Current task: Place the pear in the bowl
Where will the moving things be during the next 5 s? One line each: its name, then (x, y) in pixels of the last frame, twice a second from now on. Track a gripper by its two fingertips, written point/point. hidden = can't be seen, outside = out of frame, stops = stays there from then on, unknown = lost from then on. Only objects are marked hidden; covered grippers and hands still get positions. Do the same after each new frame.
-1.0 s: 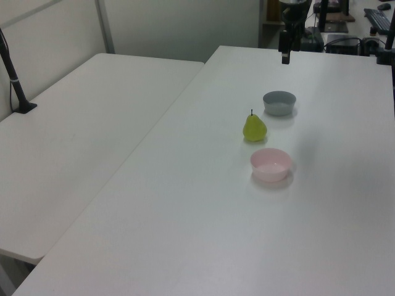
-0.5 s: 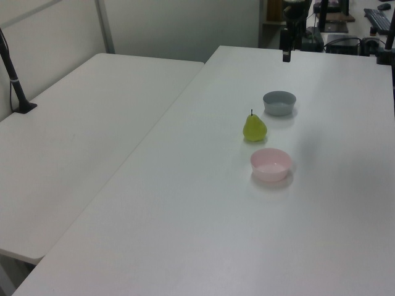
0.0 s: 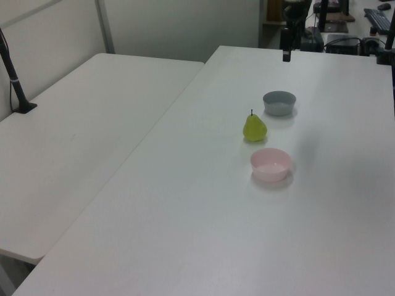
green pear: (254, 128) (254, 128) (254, 128) (254, 128) (254, 128) (252, 120) (255, 93) (255, 104) (261, 132) (264, 152) (267, 161)
gripper: (296, 50)/(287, 62) (281, 60)/(274, 73) (264, 91)/(260, 106) (257, 118)/(256, 134) (259, 123)/(261, 138) (257, 120)/(259, 132) (262, 81)/(263, 92) (259, 103)/(261, 115) (264, 126)/(269, 139) (266, 150)/(270, 164) (268, 153)/(274, 168)

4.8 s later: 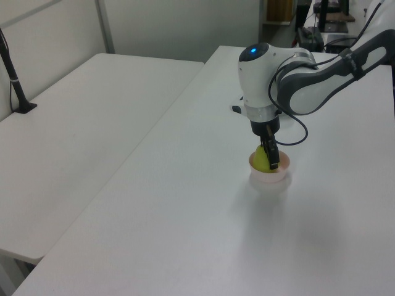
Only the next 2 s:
gripper: (268, 154)/(273, 168) (266, 144)/(272, 163) (271, 102)/(270, 120) (288, 60)/(280, 73) (296, 51)/(285, 64)

